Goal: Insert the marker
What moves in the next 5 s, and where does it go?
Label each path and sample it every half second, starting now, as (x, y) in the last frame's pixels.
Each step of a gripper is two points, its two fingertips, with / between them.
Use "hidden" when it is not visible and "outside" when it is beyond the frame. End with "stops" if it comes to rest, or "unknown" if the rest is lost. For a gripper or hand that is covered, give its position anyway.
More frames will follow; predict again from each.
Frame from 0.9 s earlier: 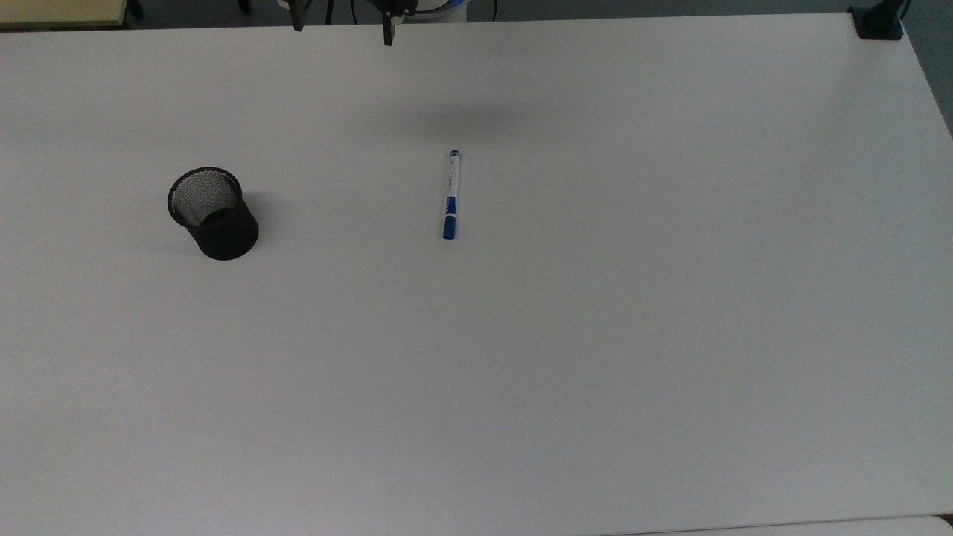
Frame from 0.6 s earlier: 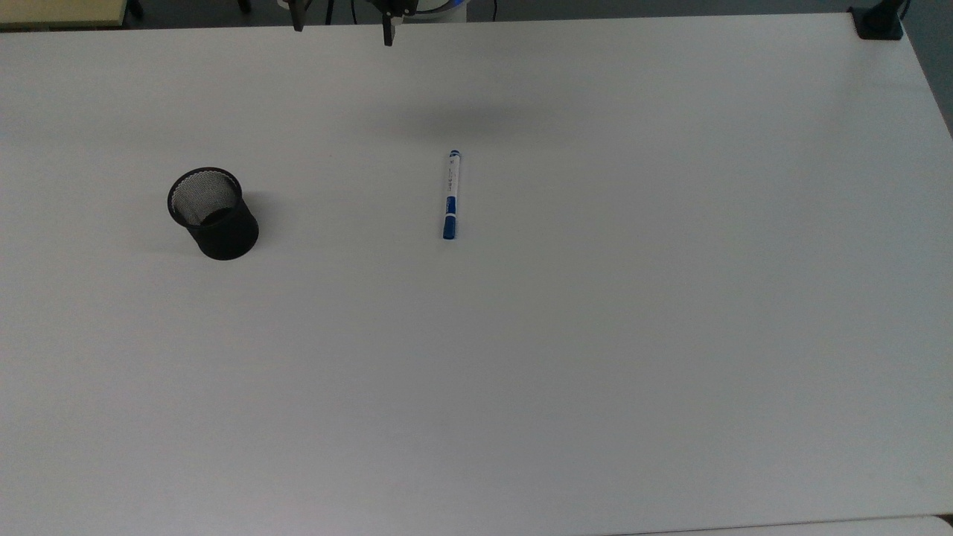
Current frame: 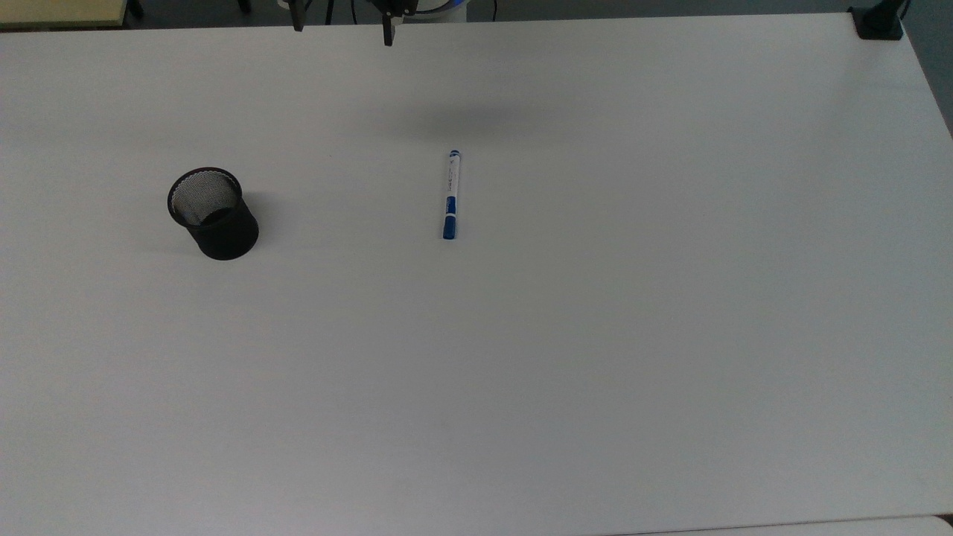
blue and white marker: (453, 195) (453, 195) (453, 195) (453, 195) (453, 195) (452, 195) (438, 196) (343, 161) (223, 166) (180, 184) (194, 191)
black two-finger gripper: (298, 30)/(389, 45) (308, 50)/(399, 53) (385, 122)/(463, 120) (407, 189)/(477, 188) (420, 223)/(482, 226) (435, 232)/(463, 235) (424, 234)/(438, 235) (316, 191)/(332, 195) (186, 188)/(206, 192) (139, 202)/(159, 205) (143, 212)/(170, 221)

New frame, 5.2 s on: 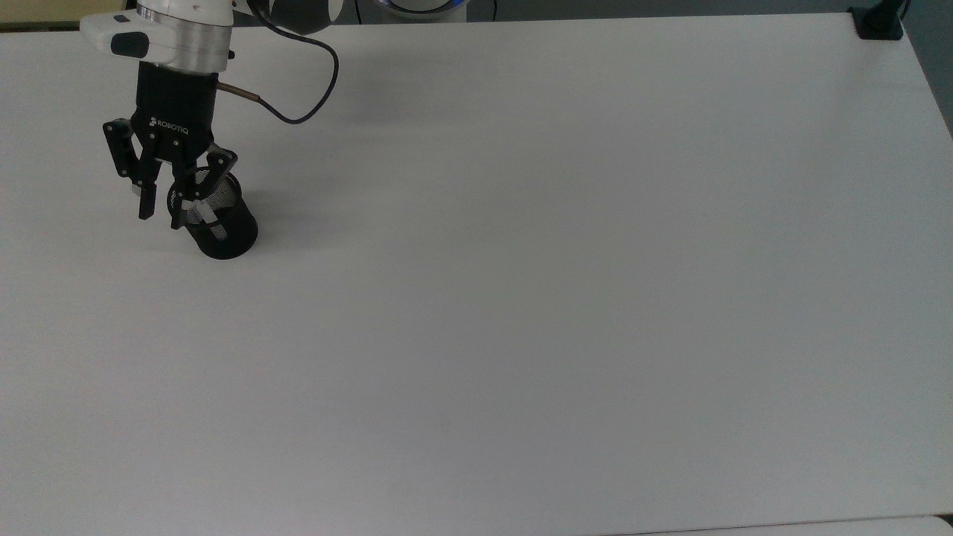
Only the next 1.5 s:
black two-finger gripper: (144, 217)/(176, 228) (130, 179)/(203, 205) (182, 101)/(266, 132) (237, 63)/(324, 86)

